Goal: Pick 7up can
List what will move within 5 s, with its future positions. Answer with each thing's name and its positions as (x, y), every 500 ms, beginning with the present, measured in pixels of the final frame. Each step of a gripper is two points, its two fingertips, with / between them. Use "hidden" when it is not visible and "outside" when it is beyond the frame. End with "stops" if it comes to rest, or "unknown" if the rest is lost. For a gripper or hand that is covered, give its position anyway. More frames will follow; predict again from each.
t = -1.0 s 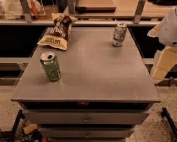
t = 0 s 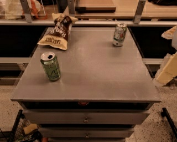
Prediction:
robot gripper: (156, 83)/(163, 35) (153, 72)/(169, 32) (151, 67)/(170, 30) (147, 65)/(167, 30) (137, 60)/(158, 30) (129, 56)/(149, 28) (119, 53)/(139, 27) (114, 52)/(133, 28) (110, 51)/(128, 29) (109, 49)/(126, 29) (109, 48)/(126, 29)

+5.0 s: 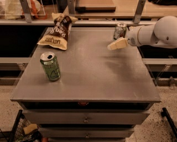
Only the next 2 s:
white and green 7up can: (120, 34) (119, 34) (117, 33) (114, 32) (112, 30)
robot gripper: (109, 48)/(126, 29) (107, 44)/(123, 28) (107, 40)/(120, 28) (107, 36)/(117, 27) (108, 33)/(114, 26)

